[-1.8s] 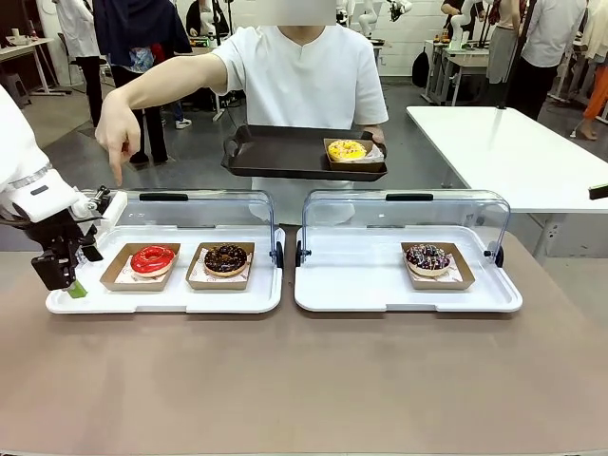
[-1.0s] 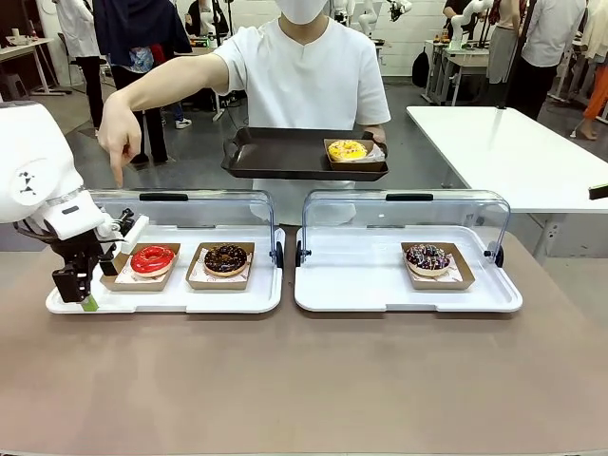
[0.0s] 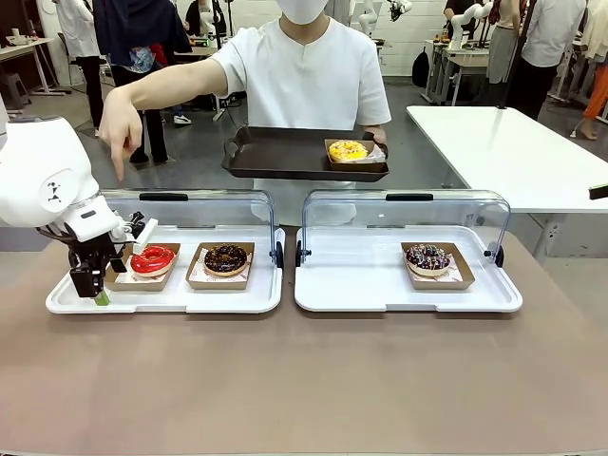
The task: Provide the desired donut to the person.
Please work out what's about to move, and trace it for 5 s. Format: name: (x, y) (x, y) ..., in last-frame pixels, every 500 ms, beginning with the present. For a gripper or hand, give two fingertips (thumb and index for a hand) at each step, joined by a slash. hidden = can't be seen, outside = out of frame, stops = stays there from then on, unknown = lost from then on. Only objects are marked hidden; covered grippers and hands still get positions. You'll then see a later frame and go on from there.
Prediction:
red glazed donut in paper box: (141, 266) (141, 266) (141, 266) (140, 267) (126, 273) (88, 262) (62, 217) (63, 193) (65, 188) stops
yellow glazed donut in paper box: (355, 155) (352, 159) (351, 159) (349, 159) (348, 159) (346, 157) (344, 157) (344, 152) (341, 162) (338, 172) (337, 173)
black serving tray: (306, 154) (304, 158) (301, 159) (299, 159) (298, 160) (296, 159) (294, 159) (292, 154) (283, 163) (276, 173) (275, 174)
hand on the left: (128, 154)/(121, 180) (155, 133)/(146, 150) (217, 152)/(215, 163) (229, 148)/(223, 161) (235, 147)/(226, 162) (233, 147)/(223, 161) (231, 146)/(222, 161) (225, 142)/(216, 157) (212, 149)/(201, 165) (203, 157)/(192, 173) (202, 158)/(191, 175)
hand on the right: (374, 136)/(380, 149) (373, 139)/(379, 152) (371, 141)/(377, 153) (369, 141)/(375, 154) (369, 142)/(374, 155) (367, 141)/(372, 154) (365, 141)/(371, 153) (367, 135)/(375, 149) (369, 141)/(377, 158) (368, 150)/(375, 168) (367, 150)/(373, 168)
robot's left gripper: (102, 304)/(120, 274) (111, 301)/(123, 280) (114, 299)/(121, 285) (117, 291)/(117, 290) (97, 290)/(98, 289) (45, 290)/(45, 290) (14, 237)/(14, 236) (19, 206)/(20, 205) stops

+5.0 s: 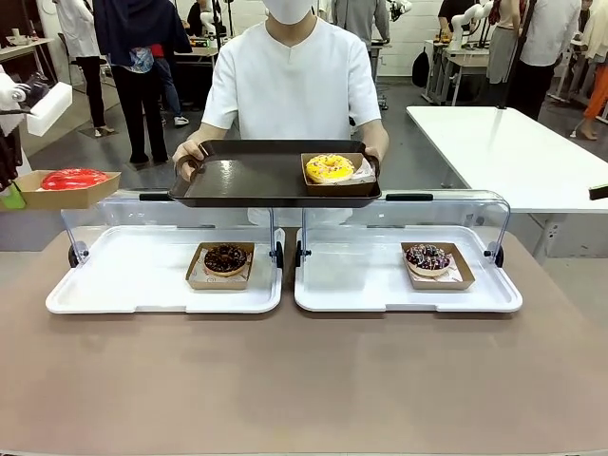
red glazed donut in paper box: (65, 188) (67, 173) (148, 133) (233, 133) (241, 149) (242, 149) (243, 153) (244, 149) (243, 154) (243, 161) (241, 162)
robot's left gripper: (18, 205)/(18, 204) (19, 188)/(19, 187) (108, 146)/(109, 145) (199, 143)/(199, 143) (217, 157)/(217, 157) (218, 157)/(218, 156) (222, 161)/(222, 160) (226, 156)/(226, 156) (226, 160)/(226, 160) (224, 162)/(228, 150) (223, 163)/(228, 147)

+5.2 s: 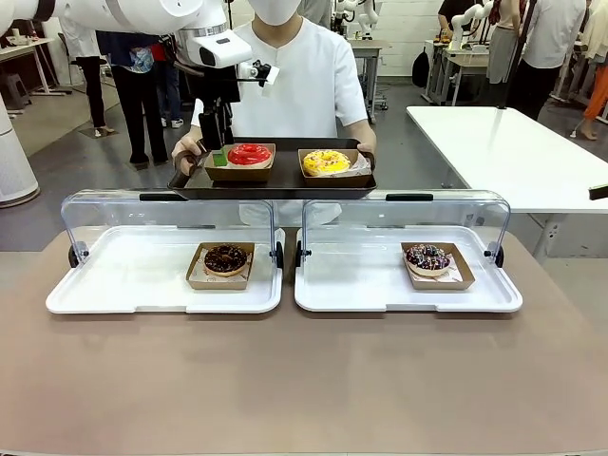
red glazed donut in paper box: (240, 162) (240, 160) (240, 158) (239, 156) (258, 144) (301, 136) (361, 132) (419, 129) (466, 133) (501, 144) (514, 153)
yellow glazed donut in paper box: (334, 167) (333, 166) (331, 164) (330, 162) (341, 147) (374, 134) (418, 123) (448, 115) (467, 116) (491, 124) (501, 134)
black serving tray: (273, 168) (272, 166) (271, 164) (270, 162) (287, 150) (330, 141) (385, 135) (429, 130) (467, 130) (498, 140) (509, 149)
hand on the left: (199, 154)/(188, 169) (199, 152)/(188, 167) (199, 149)/(188, 165) (199, 147)/(188, 163) (222, 137)/(211, 152) (264, 141)/(254, 151) (327, 148)/(317, 154) (399, 149)/(388, 155) (461, 154)/(451, 160) (505, 164)/(495, 169) (524, 174)/(516, 180)
hand on the right: (358, 146)/(369, 163) (357, 144)/(367, 161) (356, 141)/(366, 158) (354, 139)/(365, 155) (363, 129)/(373, 143) (381, 120)/(391, 130) (394, 114)/(403, 119) (401, 110)/(405, 115) (426, 108)/(420, 118) (451, 118)/(444, 129) (465, 127)/(456, 135)
robot's left gripper: (221, 164)/(227, 145) (219, 162)/(226, 142) (215, 160)/(223, 141) (164, 150)/(175, 134) (103, 168)/(117, 150) (106, 169)/(120, 151) (104, 164)/(116, 147) (61, 165)/(71, 148) (34, 182)/(51, 161) (39, 187)/(55, 167) (40, 188)/(56, 168)

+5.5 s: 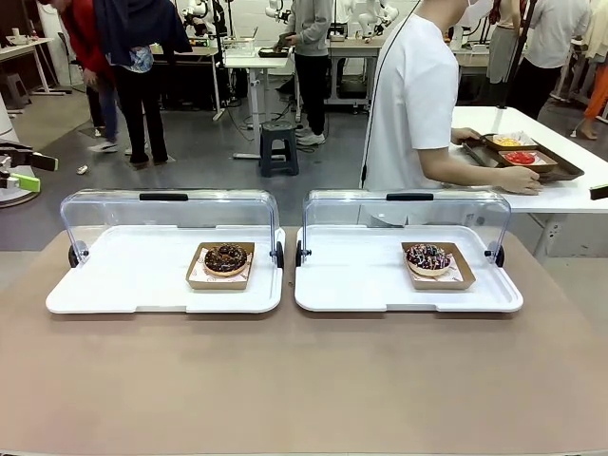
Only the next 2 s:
hand on the left: (542, 185)/(537, 191) (535, 184)/(532, 192) (527, 181)/(526, 191) stops

